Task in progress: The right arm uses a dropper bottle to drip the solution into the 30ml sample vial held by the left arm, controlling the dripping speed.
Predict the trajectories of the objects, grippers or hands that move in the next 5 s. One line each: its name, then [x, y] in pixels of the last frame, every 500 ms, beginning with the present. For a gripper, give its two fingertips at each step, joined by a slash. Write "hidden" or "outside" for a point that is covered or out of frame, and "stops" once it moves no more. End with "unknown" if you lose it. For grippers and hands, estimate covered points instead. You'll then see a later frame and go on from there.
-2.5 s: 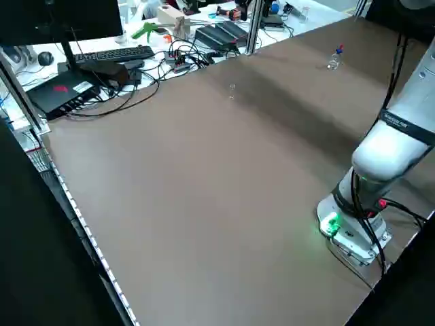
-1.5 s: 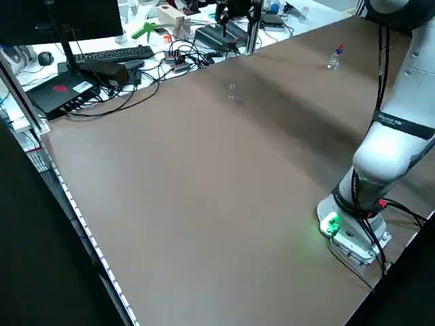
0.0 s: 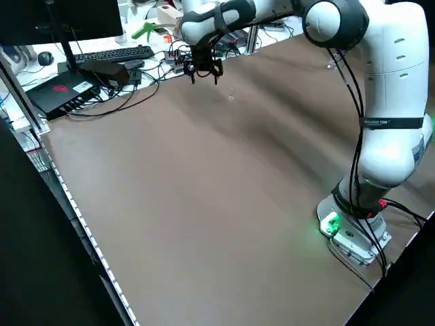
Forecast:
left gripper: [193, 84]/[216, 84] [199, 83]/[221, 85] [206, 84]/[224, 90] [212, 86]/[228, 94] [219, 87]/[231, 98] [223, 88]/[236, 100] [226, 87]/[237, 99] [227, 88]/[237, 98] [229, 89]/[235, 96] stops
right gripper: outside outside outside outside [342, 33]/[354, 37] [338, 41]/[350, 45] [337, 43]/[348, 47] [337, 45]/[346, 48] stops

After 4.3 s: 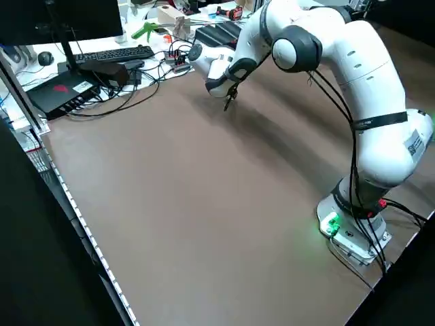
small clear glass vial: [232, 92] [232, 92] [232, 92] hidden hidden hidden hidden [301, 53] [307, 53] [312, 52] [317, 52]
left gripper: [230, 90]/[234, 95] [230, 90]/[234, 95] [230, 90]/[234, 95] [242, 78]/[245, 83] [253, 66]/[257, 70] [268, 63]/[273, 67] [283, 60]/[289, 64] [297, 58]/[303, 61] [302, 57]/[308, 60] [308, 56]/[314, 59] [312, 55]/[317, 58]
right gripper: [339, 46]/[343, 48] [339, 44]/[344, 47] [340, 43]/[344, 46] [343, 36]/[347, 38] [345, 28]/[349, 30] [343, 24]/[347, 26] [341, 21]/[345, 23] [338, 19]/[343, 21] [335, 20]/[339, 22] [332, 22]/[336, 24] [329, 23]/[333, 25]

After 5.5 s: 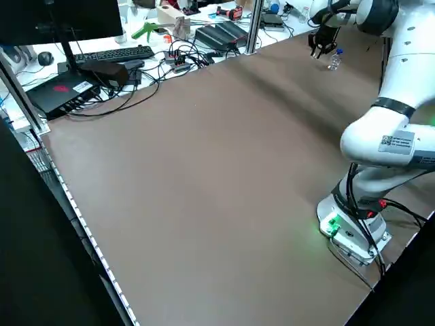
small clear glass vial: [317, 52] [317, 52] [317, 52] [317, 52] [317, 52] [317, 52] [317, 52] [317, 52] [316, 53] [316, 53] [308, 51]
left gripper: [312, 55]/[317, 58] [312, 55]/[317, 58] [312, 55]/[317, 58] [312, 55]/[317, 58] [312, 55]/[317, 58] [312, 55]/[317, 58] [312, 55]/[317, 58] [312, 55]/[317, 58] [312, 55]/[317, 59] [311, 56]/[316, 59] [303, 54]/[309, 58]

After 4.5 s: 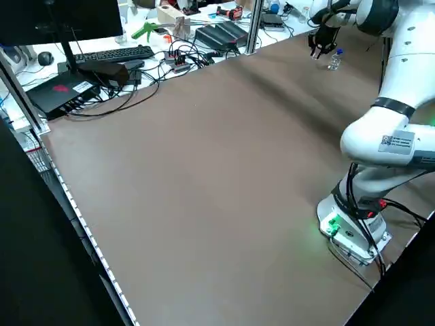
small clear glass vial: [316, 53] [308, 52] [299, 52] [280, 64] [261, 76] [252, 82] [246, 86] [242, 88] stops
left gripper: [311, 56]/[317, 59] [304, 54]/[309, 58] [295, 55]/[300, 58] [276, 67]/[282, 70] [258, 79]/[263, 83] [249, 85]/[254, 89] [244, 89]/[249, 93] [240, 90]/[246, 96] [236, 88]/[246, 97] [231, 87]/[244, 98] [224, 88]/[238, 98]
right gripper: [329, 24]/[333, 26] [332, 21]/[336, 23] [335, 18]/[339, 20] [339, 19]/[343, 21] [343, 20]/[347, 22] [345, 21]/[349, 23] [347, 23]/[351, 25] [348, 24]/[352, 26] [348, 26]/[352, 28] stops

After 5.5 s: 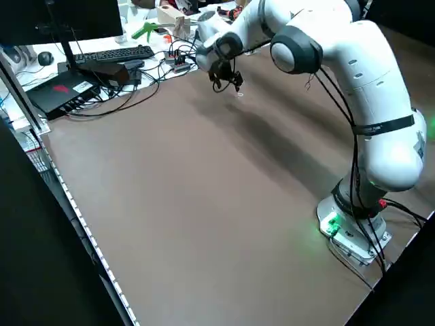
dropper with red bulb: hidden hidden hidden [343, 44] [342, 46] [341, 48] [340, 50] [339, 52] stops
left gripper: [219, 87]/[238, 92] [234, 70]/[253, 73] [249, 53]/[268, 54] [263, 36]/[281, 36] [256, 30]/[274, 30] [250, 25]/[268, 24] [250, 21]/[268, 20] [251, 18]/[268, 15] [251, 14]/[268, 11] [251, 11]/[268, 8] [251, 8]/[268, 5]
right gripper: [346, 30]/[350, 32] [345, 31]/[350, 33] [345, 33]/[349, 35] [345, 34]/[349, 36] [343, 36]/[348, 38] [343, 38]/[347, 39] outside outside outside outside outside

